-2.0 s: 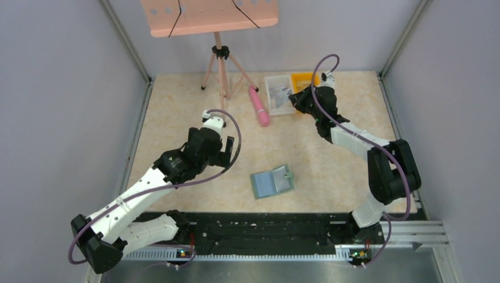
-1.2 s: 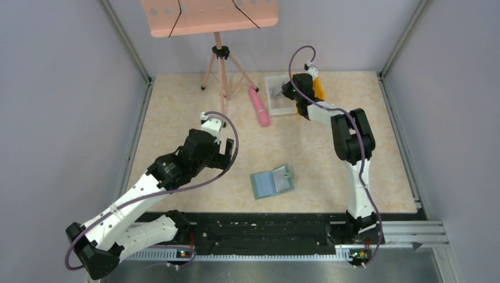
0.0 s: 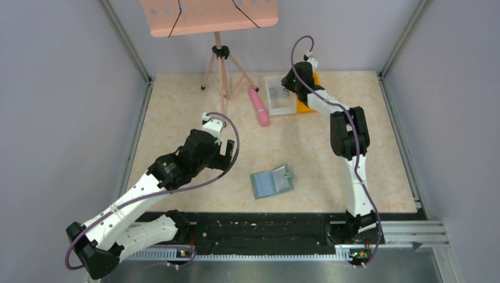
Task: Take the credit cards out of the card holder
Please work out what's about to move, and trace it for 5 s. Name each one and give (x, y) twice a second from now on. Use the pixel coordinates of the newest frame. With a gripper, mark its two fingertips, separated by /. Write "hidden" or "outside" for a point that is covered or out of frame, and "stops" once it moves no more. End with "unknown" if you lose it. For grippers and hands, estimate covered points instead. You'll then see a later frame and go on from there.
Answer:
right gripper: (282, 82)/(287, 89) (281, 86)/(286, 93) (280, 89)/(285, 96) (279, 93)/(284, 100) (279, 97)/(283, 104) (278, 100)/(283, 107) (277, 104)/(282, 111) (276, 108)/(281, 114) (275, 111)/(280, 118) (274, 115)/(279, 122) (273, 118)/(278, 125)

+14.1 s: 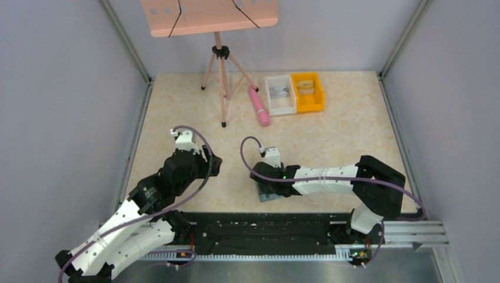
left gripper: (218, 160)/(206, 147) (223, 162)/(212, 151) (227, 165)/(217, 154) (232, 167)/(222, 158) (236, 169)/(227, 161) (241, 171)/(233, 165) (245, 173)/(238, 169) (250, 176)/(243, 172) (254, 178)/(248, 176) (259, 180)/(254, 180) (263, 182)/(259, 183)
right gripper: (257, 184)/(263, 191) (258, 185)/(264, 191) (259, 185)/(265, 191) (260, 185)/(267, 191) (261, 185)/(268, 192) (262, 186)/(269, 192) (263, 186)/(270, 192) (264, 186)/(271, 192) stops

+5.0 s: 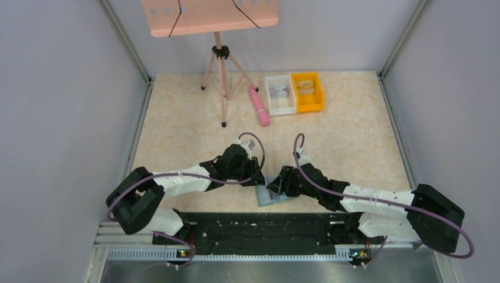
left gripper: (263, 182)/(259, 183) (266, 182)/(261, 183) (269, 182)/(264, 183) (272, 183)/(267, 183) (275, 183)/(269, 184) (278, 183)/(272, 184) (280, 185)/(274, 186) (283, 187)/(277, 188) stops
right gripper: (266, 187)/(274, 193) (271, 188)/(278, 194) (276, 189)/(283, 194) (281, 190)/(287, 195) (285, 191)/(291, 195) stops

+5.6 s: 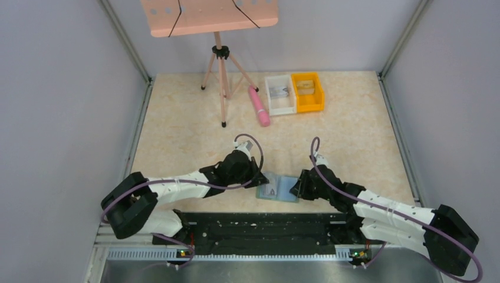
silver credit card: (270, 185) (266, 170) (263, 155) (267, 153) (270, 153) (269, 160) (267, 176) (267, 182) (266, 175) (265, 168) (266, 164)
left gripper: (269, 181)/(266, 183) (264, 169)/(262, 171) (259, 157)/(258, 159) (264, 155)/(261, 157) (267, 155)/(264, 158) (267, 160)/(265, 162) (265, 170)/(263, 173) (264, 175)/(261, 177) (262, 168)/(259, 171) (260, 162)/(258, 165) (262, 162)/(259, 164)
right gripper: (290, 191)/(295, 195) (289, 177)/(298, 187) (288, 163)/(301, 178) (281, 161)/(295, 175) (276, 160)/(288, 172) (274, 165)/(282, 171) (273, 178)/(278, 183) (272, 184)/(276, 187) (273, 178)/(276, 181) (274, 172)/(276, 175) (274, 168)/(276, 171)

